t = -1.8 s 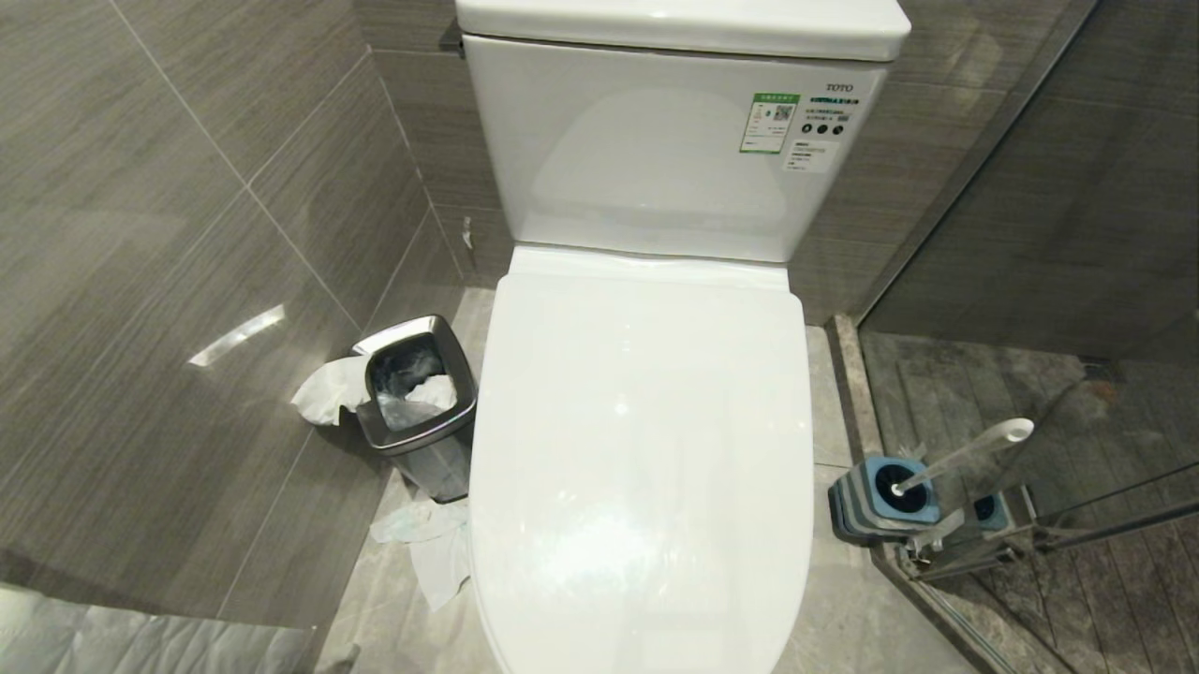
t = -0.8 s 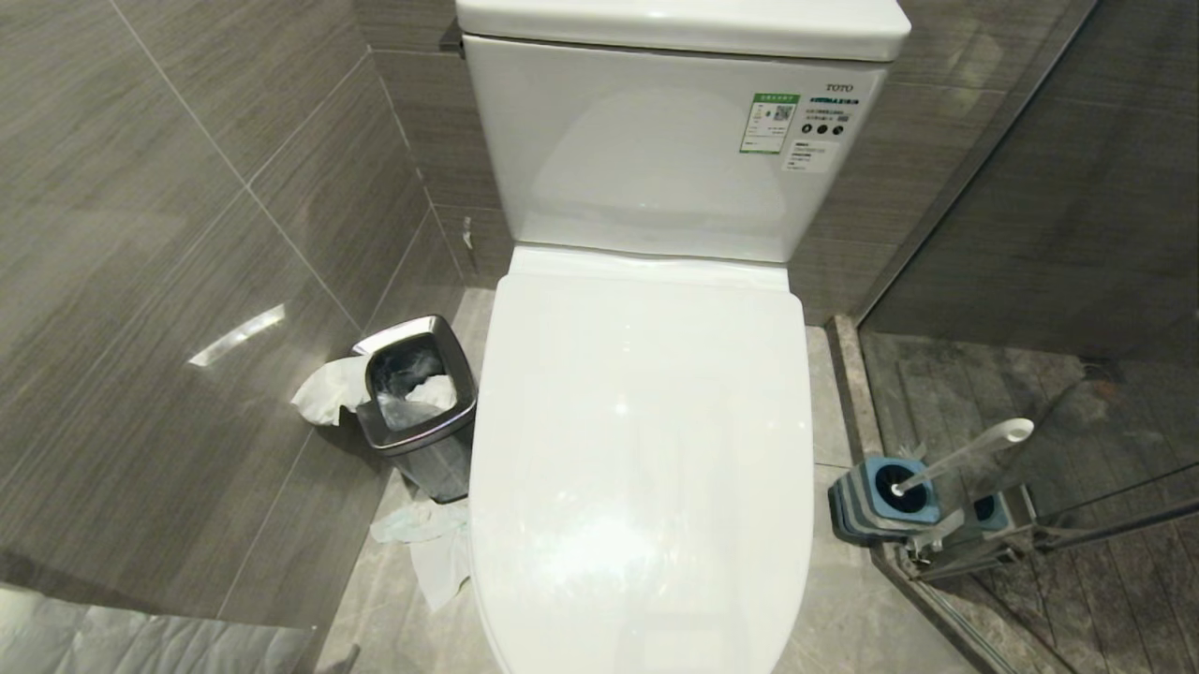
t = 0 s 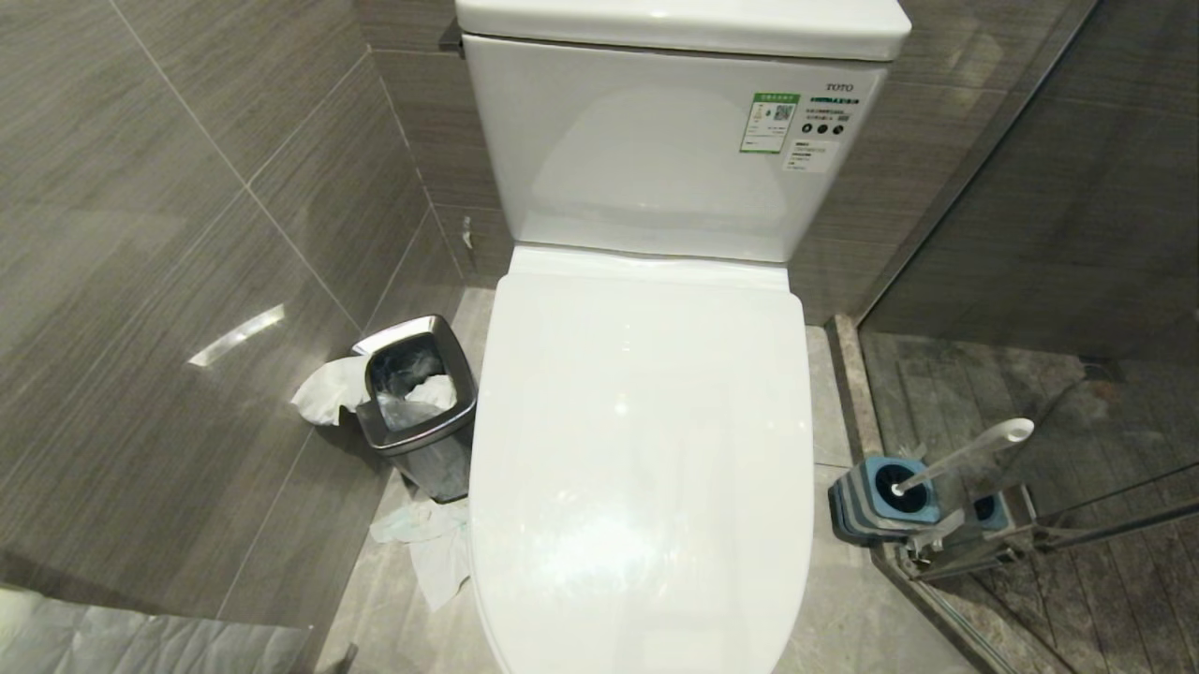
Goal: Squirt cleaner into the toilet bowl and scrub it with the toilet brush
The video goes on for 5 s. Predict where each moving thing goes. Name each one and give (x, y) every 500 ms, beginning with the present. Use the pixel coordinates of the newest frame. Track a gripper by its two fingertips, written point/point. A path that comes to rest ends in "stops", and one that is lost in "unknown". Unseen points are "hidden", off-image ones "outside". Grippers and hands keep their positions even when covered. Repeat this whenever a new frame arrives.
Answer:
black gripper with white-wrapped fingers: outside outside (41, 202)/(39, 217) (126, 312)/(122, 327) (208, 417)/(202, 431) (280, 493)/(273, 508) (297, 567)/(290, 580) (310, 641)/(304, 652) (382, 637)/(375, 650) (404, 625)/(397, 638) (421, 610)/(416, 623)

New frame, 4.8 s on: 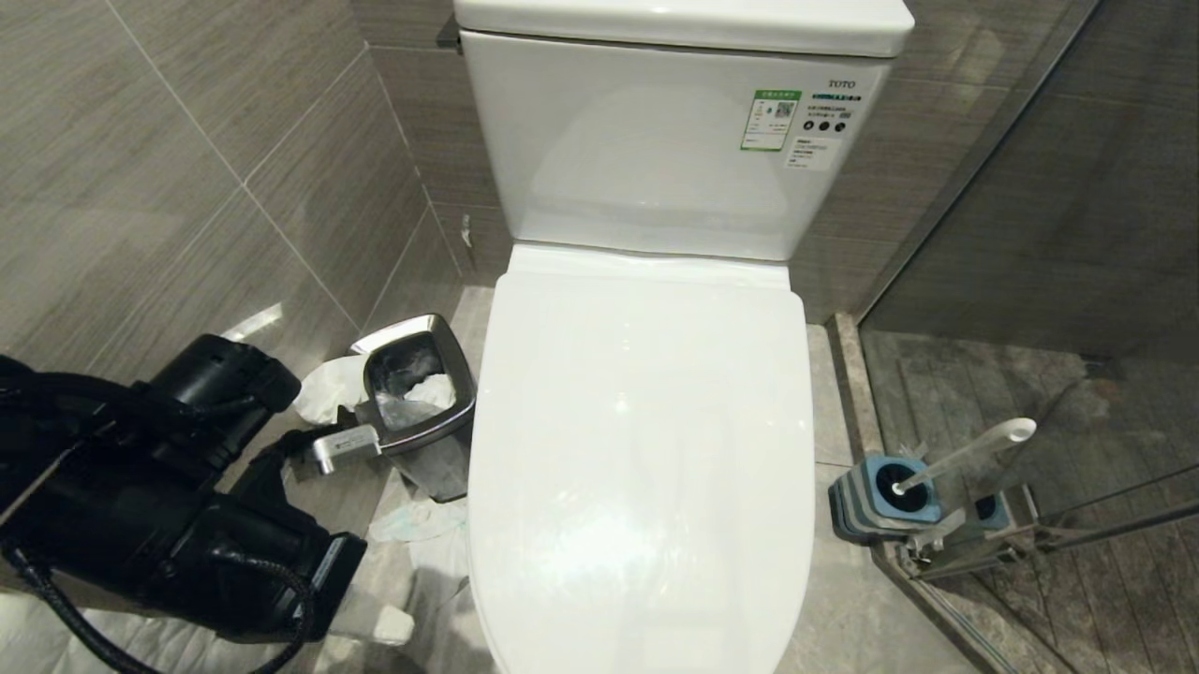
black gripper with white-wrapped fingers: (412, 623)/(407, 637) (435, 590)/(429, 603) (423, 552)/(420, 564) (410, 534)/(409, 545) (403, 565)/(401, 576) (406, 589)/(403, 600) (410, 598)/(408, 609) (410, 609)/(408, 619) (418, 613)/(416, 624) (432, 608)/(430, 622) (446, 602)/(444, 620)

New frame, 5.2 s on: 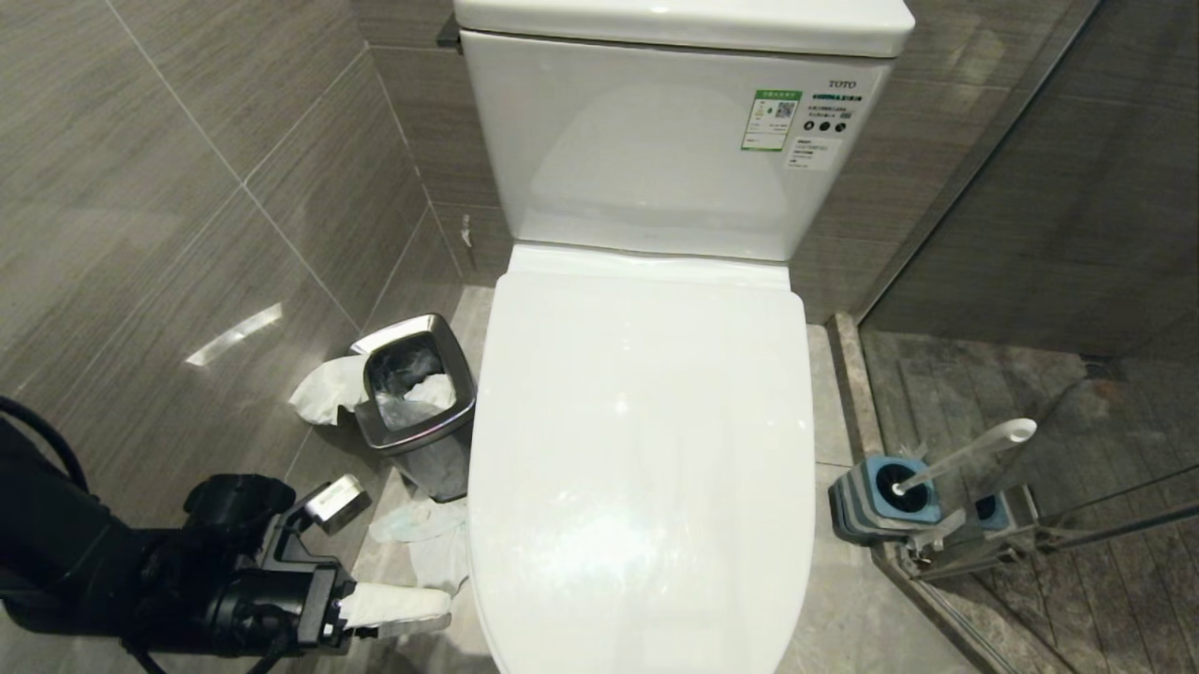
black gripper with white-wrapped fingers: (450, 601)/(450, 620) (464, 602)/(462, 623) (478, 592)/(476, 614) (485, 588)/(483, 611) (492, 585)/(490, 607) (505, 606)/(501, 622) (514, 625)/(508, 636) (514, 635)/(510, 640) (507, 618)/(507, 619) (483, 592)/(496, 586) (447, 594)/(477, 578)

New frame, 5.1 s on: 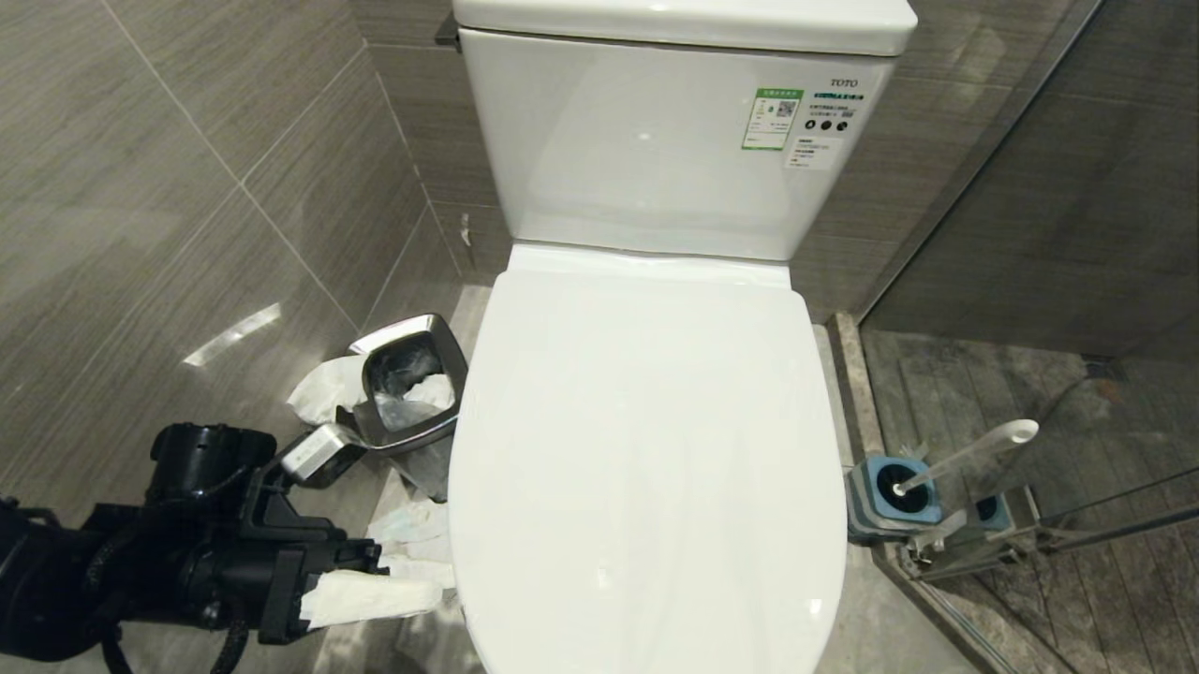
white toilet lid: (648, 498) (650, 496) (650, 496) (652, 493) (655, 483) (660, 471) (664, 451) (671, 392) (678, 337) (685, 288) (692, 245)
white toilet seat ring: (646, 511) (648, 511) (648, 511) (650, 508) (653, 501) (658, 490) (662, 471) (669, 415) (676, 361) (683, 311) (690, 268)
black gripper with white-wrapped fingers: (442, 595)/(474, 578) (449, 623)/(479, 594) (504, 601)/(514, 584) (515, 568)/(517, 561) (515, 503)/(517, 521) (513, 411)/(517, 466) (506, 353)/(515, 431) (478, 265)/(499, 382) (464, 203)/(493, 348) (462, 152)/(496, 313) (460, 109)/(498, 283)

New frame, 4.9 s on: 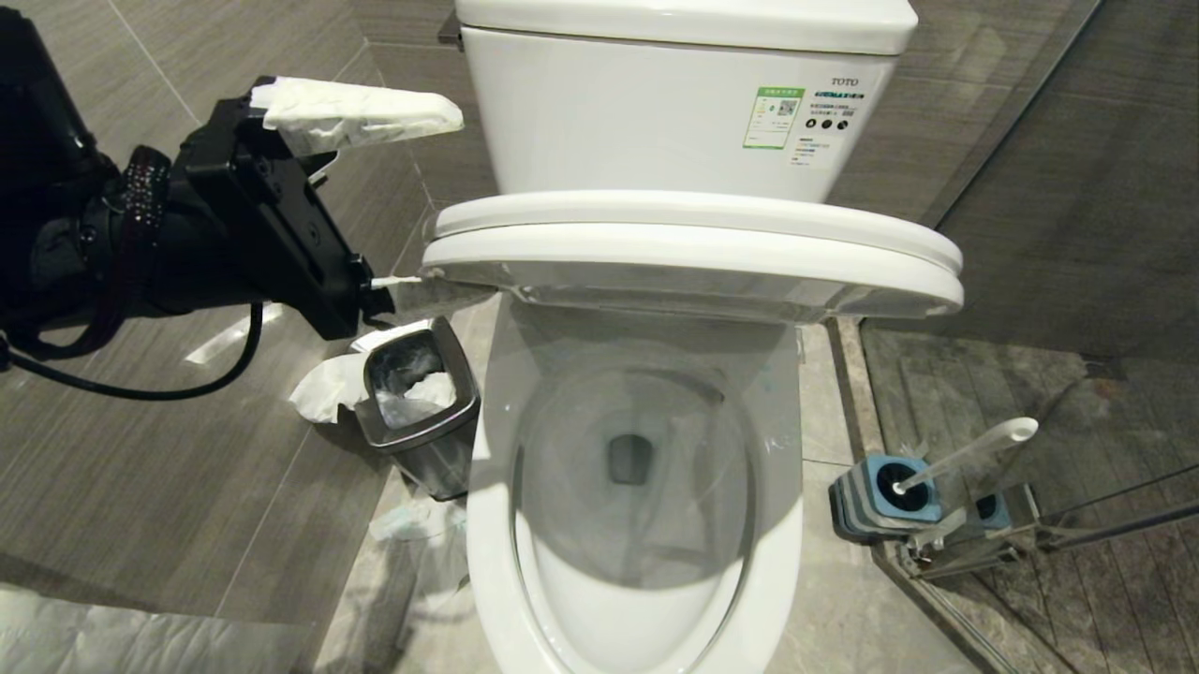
white toilet lid: (691, 253) (695, 197) (697, 165) (700, 131) (702, 93) (699, 76) (697, 60) (693, 48) stops
white toilet seat ring: (689, 275) (693, 221) (695, 191) (698, 157) (700, 117) (697, 99) (695, 80) (692, 65) (689, 60) stops
black gripper with white-wrapped fingers: (461, 116)/(498, 288) (456, 67)/(498, 250) (449, 34)/(497, 229) (454, 6)/(503, 199) (470, 0)/(514, 146) (479, 0)/(522, 118) (482, 0)/(523, 92) (480, 0)/(524, 55) (479, 0)/(523, 40) (478, 0)/(522, 27) (489, 0)/(527, 41)

